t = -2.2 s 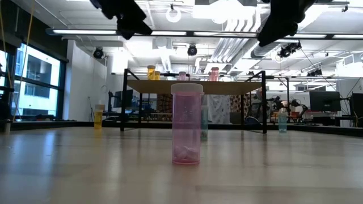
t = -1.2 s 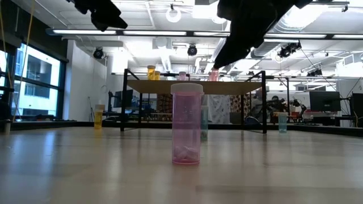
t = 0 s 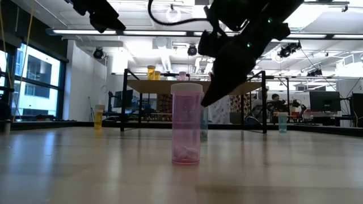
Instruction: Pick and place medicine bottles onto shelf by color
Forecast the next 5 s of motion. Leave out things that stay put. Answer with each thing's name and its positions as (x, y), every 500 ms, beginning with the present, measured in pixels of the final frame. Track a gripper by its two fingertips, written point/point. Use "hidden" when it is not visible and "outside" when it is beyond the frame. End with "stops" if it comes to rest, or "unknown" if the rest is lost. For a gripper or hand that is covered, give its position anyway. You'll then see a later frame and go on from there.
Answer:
teal medicine bottle: (202, 124) (202, 124) (204, 115) (209, 93) (222, 50) (238, 45) (237, 67) (239, 74) (238, 76) stops
robot's right gripper: (204, 105)/(204, 107) (199, 113)/(199, 114) (200, 113)/(200, 114) (207, 85)/(207, 87) (221, 45)/(222, 47) (235, 39)/(237, 41) (235, 62)/(237, 63) (236, 69)/(238, 70) (235, 72)/(238, 73) (236, 73)/(238, 74) (236, 75)/(240, 76)

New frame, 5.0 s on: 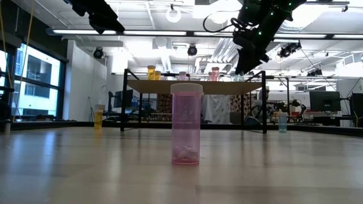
robot's left gripper: (124, 31)/(117, 21) (124, 31)/(117, 21) (124, 31)/(117, 21) (124, 31)/(117, 21) (124, 32)/(119, 23) (111, 39)/(116, 37) (100, 60)/(109, 60) (98, 78)/(103, 79) (96, 90)/(100, 92) (92, 96)/(96, 97) (93, 97)/(98, 97)
robot's right gripper: (236, 75)/(240, 76) (236, 74)/(240, 75) (231, 70)/(236, 72) (230, 64)/(235, 66) (240, 44)/(244, 47) (243, 36)/(247, 40) stops

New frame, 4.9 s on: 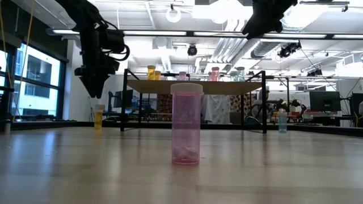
yellow medicine bottle: (98, 119) (98, 119) (98, 119) (98, 119) (98, 119) (98, 119) (96, 117) (100, 99) (106, 76) (112, 54) (126, 41)
robot's left gripper: (93, 96)/(98, 97) (92, 101)/(97, 102) (93, 106)/(99, 107) (94, 110)/(99, 112) (94, 113)/(100, 114) (95, 113)/(99, 115) (94, 113)/(97, 114) (96, 101)/(99, 102) (98, 81)/(101, 81) (107, 52)/(110, 51) (123, 31)/(125, 29)

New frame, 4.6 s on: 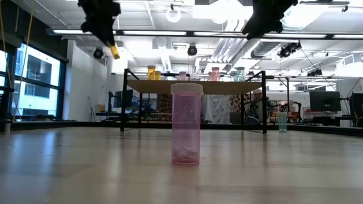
yellow medicine bottle: (113, 49) (129, 39) (140, 38) (144, 51) (148, 63) (148, 68) (149, 70) stops
robot's left gripper: (110, 47)/(113, 46) (126, 29)/(129, 26) (138, 38)/(139, 35) (145, 55)/(146, 53) (147, 61)/(147, 60) (147, 65)/(147, 65) stops

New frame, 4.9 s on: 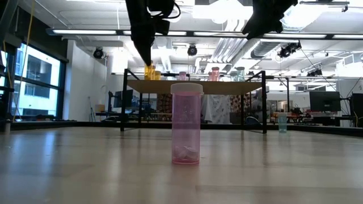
robot's left gripper: (148, 66)/(148, 65) (148, 65)/(148, 65) (148, 65)/(148, 65) (147, 65)/(147, 66) (151, 57)/(151, 57) (148, 46)/(149, 43) (157, 29)/(157, 24) (163, 28)/(161, 21) (162, 20)/(159, 10) stops
robot's right gripper: (243, 35)/(247, 40) (243, 35)/(247, 39) (243, 35)/(247, 40) (244, 36)/(248, 41) (245, 37)/(249, 41) (249, 38)/(252, 42) (268, 40)/(271, 46) (308, 30)/(310, 39) outside outside outside

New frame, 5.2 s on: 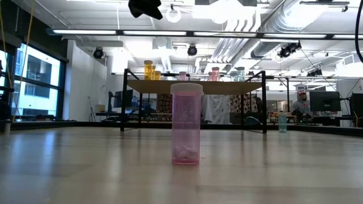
pink medicine bottle: hidden hidden hidden hidden hidden hidden hidden (272, 40) (226, 38) (207, 43) (196, 50)
robot's left gripper: (161, 19)/(159, 7) (160, 19)/(159, 7) (160, 19)/(159, 7) (161, 19)/(159, 7) (160, 19)/(159, 7) (160, 19)/(159, 8) (155, 17)/(154, 7) (153, 24)/(154, 16) (152, 28)/(153, 20) (149, 30)/(149, 24) (141, 36)/(142, 31)
robot's right gripper: outside outside outside outside outside outside outside (265, 31)/(267, 37) (221, 37)/(222, 41) (205, 29)/(207, 32) (194, 49)/(196, 50)

